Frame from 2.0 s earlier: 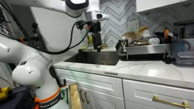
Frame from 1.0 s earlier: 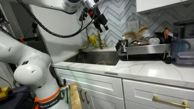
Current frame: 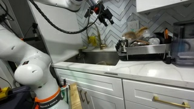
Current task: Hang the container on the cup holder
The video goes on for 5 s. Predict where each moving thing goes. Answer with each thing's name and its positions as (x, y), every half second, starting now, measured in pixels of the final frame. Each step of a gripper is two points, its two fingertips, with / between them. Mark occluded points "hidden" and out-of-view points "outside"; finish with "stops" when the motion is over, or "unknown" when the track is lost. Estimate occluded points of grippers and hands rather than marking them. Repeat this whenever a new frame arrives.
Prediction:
clear plastic container: (129, 37) (129, 37) (129, 37) (129, 37) (130, 37) (131, 35) (130, 31) (121, 28) (111, 28) (108, 29) (105, 32)
gripper: (113, 24)/(108, 26) (122, 24)/(115, 24) (126, 30)/(120, 29) (127, 34)/(121, 31) (127, 36)/(124, 35) (126, 34)/(126, 33) (126, 28)/(126, 28) (115, 24)/(114, 24) (106, 25)/(106, 25) (106, 25)/(105, 24) (104, 27)/(104, 26)

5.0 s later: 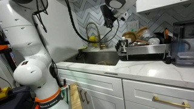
clear plastic container: (105, 32) (105, 33) (108, 38) (111, 39) (114, 39) (116, 39) (117, 38) (117, 38) (119, 39) (121, 40) (123, 41)
gripper: (104, 27)/(104, 26) (105, 27)/(104, 27) (107, 31)/(107, 31) (109, 33)/(109, 32) (112, 33)/(112, 32) (114, 33)/(114, 32) (115, 33)/(114, 32) (114, 32)/(114, 32) (114, 34)/(114, 33) (115, 37)/(115, 36) (116, 40)/(115, 39)

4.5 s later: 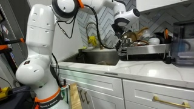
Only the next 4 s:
clear plastic container: (121, 40) (123, 41) (124, 43) (125, 43) stops
gripper: (115, 37)/(115, 36) (116, 39)/(115, 39) (116, 42)/(116, 41) (117, 42)/(115, 39) (119, 43)/(116, 37) (117, 39)/(114, 34) (113, 33)/(108, 30) (109, 24)/(103, 25) (106, 19)/(100, 22)

